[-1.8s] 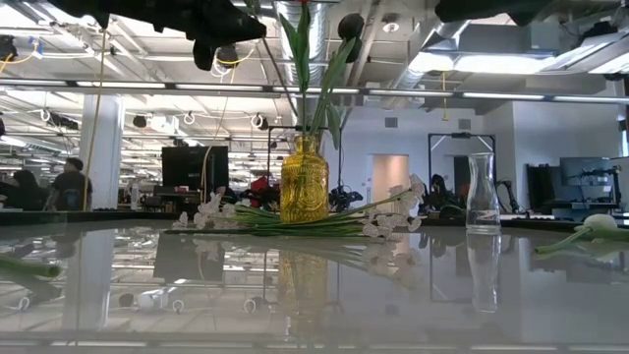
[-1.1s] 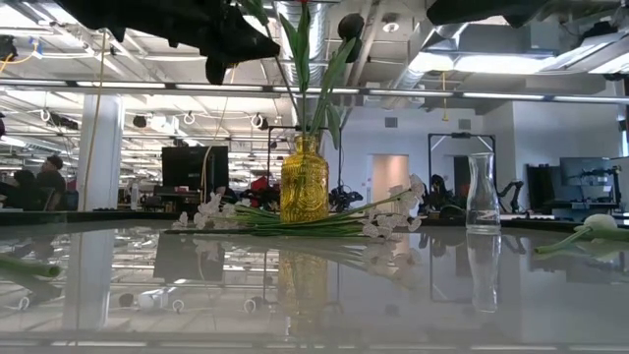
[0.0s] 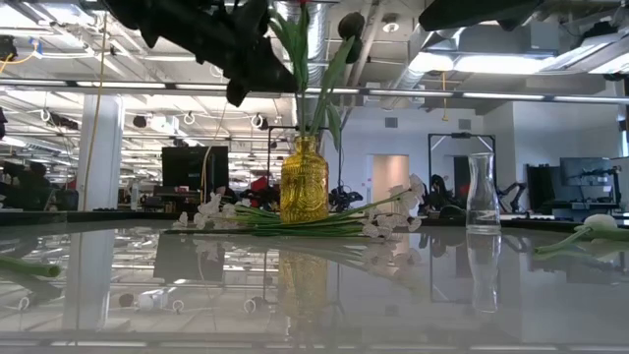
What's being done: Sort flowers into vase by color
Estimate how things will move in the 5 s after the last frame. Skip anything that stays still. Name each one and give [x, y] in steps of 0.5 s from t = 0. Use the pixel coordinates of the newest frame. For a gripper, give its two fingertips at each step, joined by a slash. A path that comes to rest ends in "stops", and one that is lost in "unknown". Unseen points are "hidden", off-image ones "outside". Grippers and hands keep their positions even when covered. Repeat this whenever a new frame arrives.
red tulip: [293, 83] [289, 86] [286, 90] stops
bunch of small white flowers: [313, 218] [313, 218] [313, 218] [313, 218] [313, 218] [313, 218] [313, 218] [313, 218] [303, 218] [283, 93] hidden
robot's left gripper: [299, 88]/[299, 88] [290, 103]/[293, 94] [257, 95]/[251, 80] [193, 70]/[187, 55] [179, 68]/[166, 55] [215, 158]/[208, 160] [216, 183]/[211, 181] [227, 234]/[222, 237] [215, 245]/[214, 245] [220, 129]/[220, 129] outside
robot's right gripper: outside/[429, 25] outside/[431, 29] outside/[426, 32] [462, 13]/[439, 47] [475, 103]/[458, 118] [456, 105]/[448, 121] [430, 97]/[425, 112] [426, 92]/[420, 108] [428, 90]/[422, 108] [462, 4]/[434, 64] outside/[375, 11]

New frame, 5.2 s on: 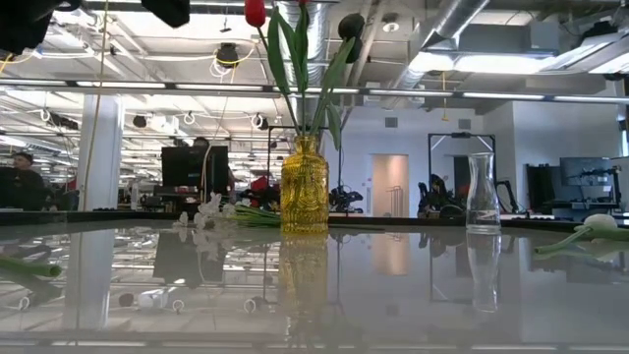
bunch of small white flowers: hidden hidden hidden hidden hidden [481, 11] [491, 33] [483, 67] [485, 97] [473, 142] [470, 151]
robot's left gripper: outside outside outside outside [290, 34]/[278, 10] [293, 64]/[289, 50] [293, 53]/[287, 40] [299, 61]/[295, 52] [303, 67]/[299, 59] [302, 65]/[297, 56] [288, 40]/[281, 29]
robot's right gripper: outside outside outside outside outside [477, 48]/[478, 49] [474, 79]/[475, 80] [471, 105]/[473, 106] [470, 128]/[473, 129] [483, 128]/[499, 133] [488, 81]/[502, 96]

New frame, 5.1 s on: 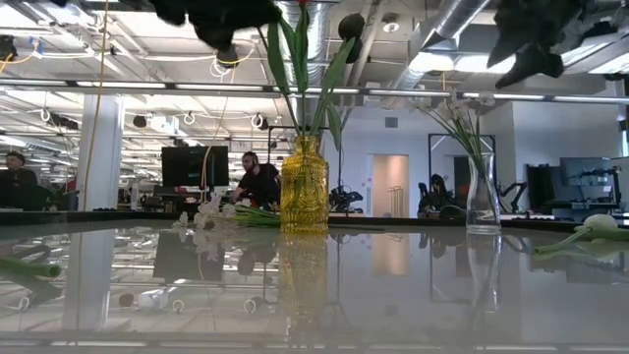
bunch of small white flowers: [265, 215] [265, 215] [265, 215] [265, 215] [279, 214] [338, 211] [360, 219] [360, 219] [367, 188] [374, 157] [419, 62]
robot's left gripper: [279, 14]/[270, 2] outside outside outside outside outside outside outside outside outside outside
robot's right gripper: [484, 68]/[495, 87] [477, 35]/[474, 63] [376, 154]/[381, 156] [359, 228]/[368, 229] [373, 239]/[373, 239] [434, 174]/[434, 174] [453, 176]/[457, 177] [391, 208]/[403, 207] [402, 241]/[410, 239] [414, 178]/[414, 178] [440, 80]/[440, 80]

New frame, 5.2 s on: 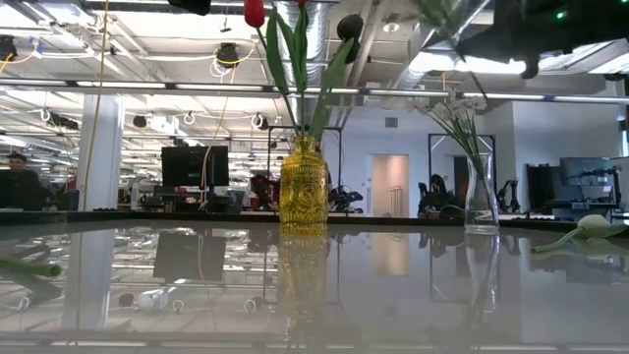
bunch of small white flowers: [440, 18] [485, 29] [490, 64] [476, 95] [467, 116] [465, 133] [471, 144] stops
robot's right gripper: [458, 48]/[458, 48] [493, 66]/[493, 66] [490, 92]/[490, 92] [478, 105]/[478, 105] [466, 119]/[467, 119] [461, 120]/[471, 120] [471, 126]/[484, 122] [489, 114]/[502, 106] [473, 81]/[486, 80] outside [497, 26]/[472, 51]

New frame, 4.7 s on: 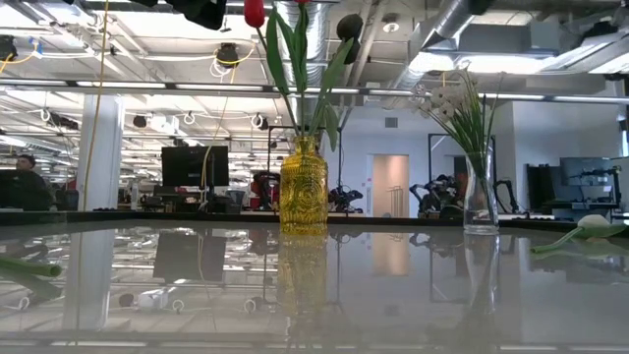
white tulip: [587, 232] [587, 232] [587, 232] [587, 232] [541, 199] [506, 100] [474, 61] [443, 14] [425, 6] [410, 16] [401, 29]
robot's left gripper: outside outside outside outside outside outside outside outside outside [405, 29]/outside [401, 40]/[409, 10]
robot's right gripper: outside [532, 134]/[504, 139] [563, 205]/[535, 204] [596, 240]/[571, 239] [536, 193]/[534, 193] [492, 114]/[491, 114] [463, 74]/[462, 73] [434, 14]/[434, 13] [416, 12]/[415, 10] [403, 22]/[402, 20] [394, 34]/[393, 32]

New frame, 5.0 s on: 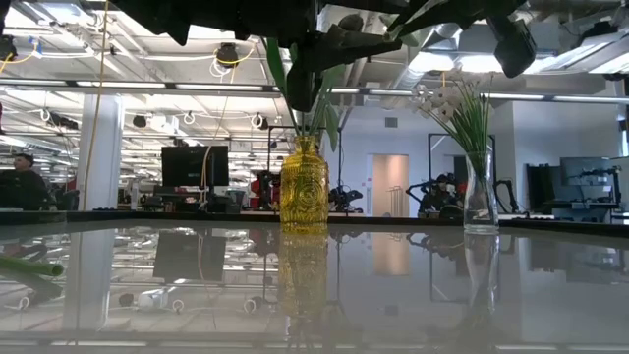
white tulip: [401, 29] [398, 39] [396, 49] [398, 43] [400, 34] [401, 32] [410, 37] [457, 37] [495, 35] [503, 39] [509, 46]
robot's left gripper: [401, 40]/[409, 10] [402, 37]/[403, 36] [401, 46]/[401, 46] [403, 34]/[403, 34] [408, 11]/[408, 11] [409, 3]/[409, 3] [405, 15]/[405, 15] [392, 67]/[396, 59] [347, 58]/[352, 58] outside outside
robot's right gripper: [394, 34]/[393, 32] [394, 35]/[392, 32] [411, 42]/[397, 14] [473, 63]/[468, 60] outside outside outside [446, 8]/[446, 9] [487, 16]/[487, 17] [495, 25]/[495, 25] [499, 38]/[500, 38]

